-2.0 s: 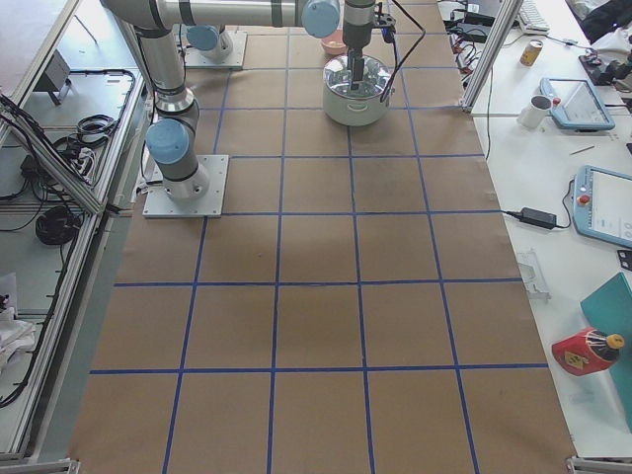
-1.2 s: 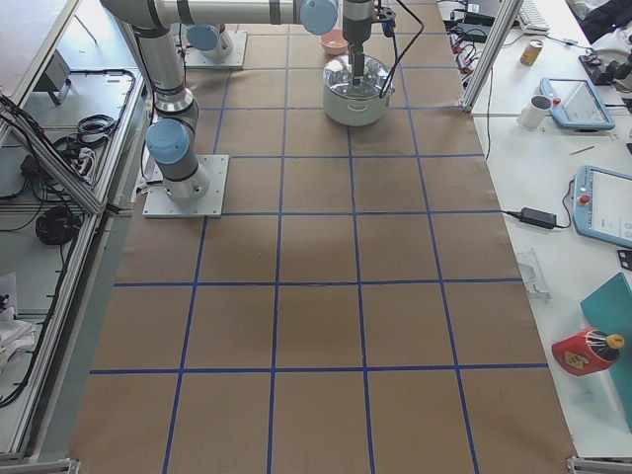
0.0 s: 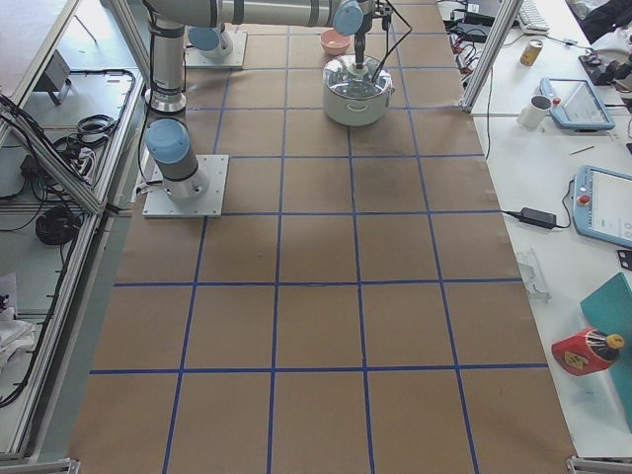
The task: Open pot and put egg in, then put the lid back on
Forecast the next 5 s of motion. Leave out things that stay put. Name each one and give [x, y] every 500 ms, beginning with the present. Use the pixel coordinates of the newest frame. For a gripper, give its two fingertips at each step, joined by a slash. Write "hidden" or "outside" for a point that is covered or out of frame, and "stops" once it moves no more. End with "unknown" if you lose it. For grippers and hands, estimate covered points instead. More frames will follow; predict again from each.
glass pot lid: [357, 76] [357, 76] [357, 75] [358, 76] [363, 83] [368, 90] [372, 95] [371, 96] stops
robot's left gripper: outside outside/[341, 0] [334, 2]/[354, 6] [329, 8]/[349, 13] [328, 14]/[348, 19] [333, 15]/[353, 19] [330, 24]/[349, 29] [326, 34]/[345, 40] [328, 37]/[345, 43] stops
robot's right gripper: [360, 56]/[359, 74] [360, 61]/[359, 77] [360, 63]/[360, 72] [358, 56]/[358, 66] [363, 57]/[365, 67] [373, 73]/[375, 84] [374, 77]/[376, 88] [374, 78]/[376, 89] [373, 79]/[375, 90] stops

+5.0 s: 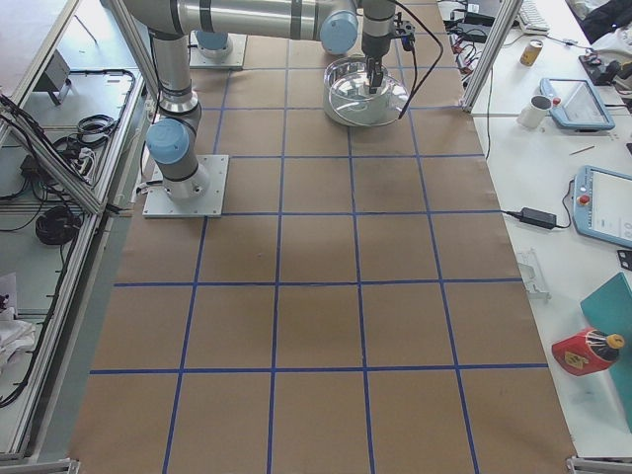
robot's left gripper: [330, 41]/[347, 46] [329, 43]/[345, 48] [329, 44]/[345, 49] [330, 45]/[344, 50] [332, 46]/[342, 50] [333, 45]/[342, 49] [335, 38]/[344, 41] [339, 17]/[349, 19] [346, 20]/[357, 21] [354, 38]/[366, 38] [353, 62]/[365, 63]

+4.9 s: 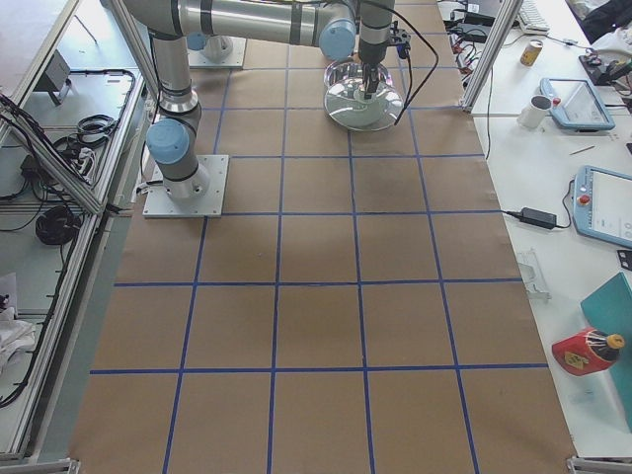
glass pot lid: [363, 104] [364, 104] [364, 104] [364, 105] [364, 105] [364, 105] [364, 105] [364, 104] [362, 96] [358, 79] [357, 75]
robot's left gripper: [355, 55]/[367, 56] [353, 75]/[365, 77] [352, 86]/[363, 88] [351, 92]/[363, 94] [351, 94]/[362, 96] [351, 95]/[362, 97] [351, 92]/[363, 94] [350, 80]/[372, 82] [354, 50]/[379, 48] [349, 7]/[372, 6] outside
robot's right gripper: [366, 88]/[368, 99] [366, 88]/[368, 99] [366, 88]/[368, 99] [366, 88]/[368, 99] [366, 89]/[368, 100] [366, 89]/[368, 100] [366, 89]/[368, 100] [366, 88]/[368, 99] [367, 87]/[369, 98] [361, 65]/[363, 76] [357, 55]/[358, 65]

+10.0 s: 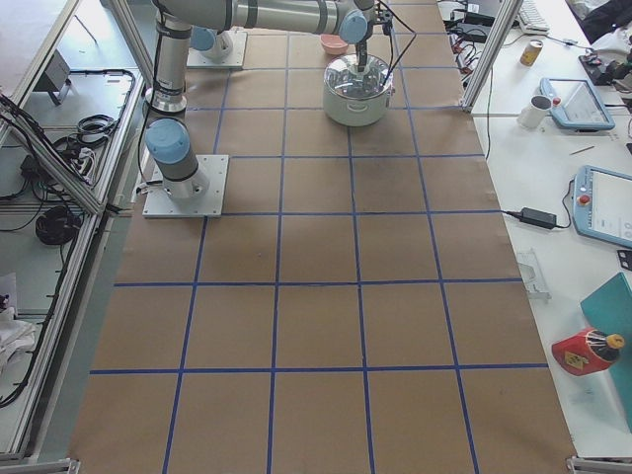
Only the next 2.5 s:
robot's right gripper: [360, 63]/[362, 72] [359, 56]/[361, 71] [355, 47]/[357, 65] [368, 56]/[369, 75] [363, 58]/[364, 78] [361, 59]/[362, 80]

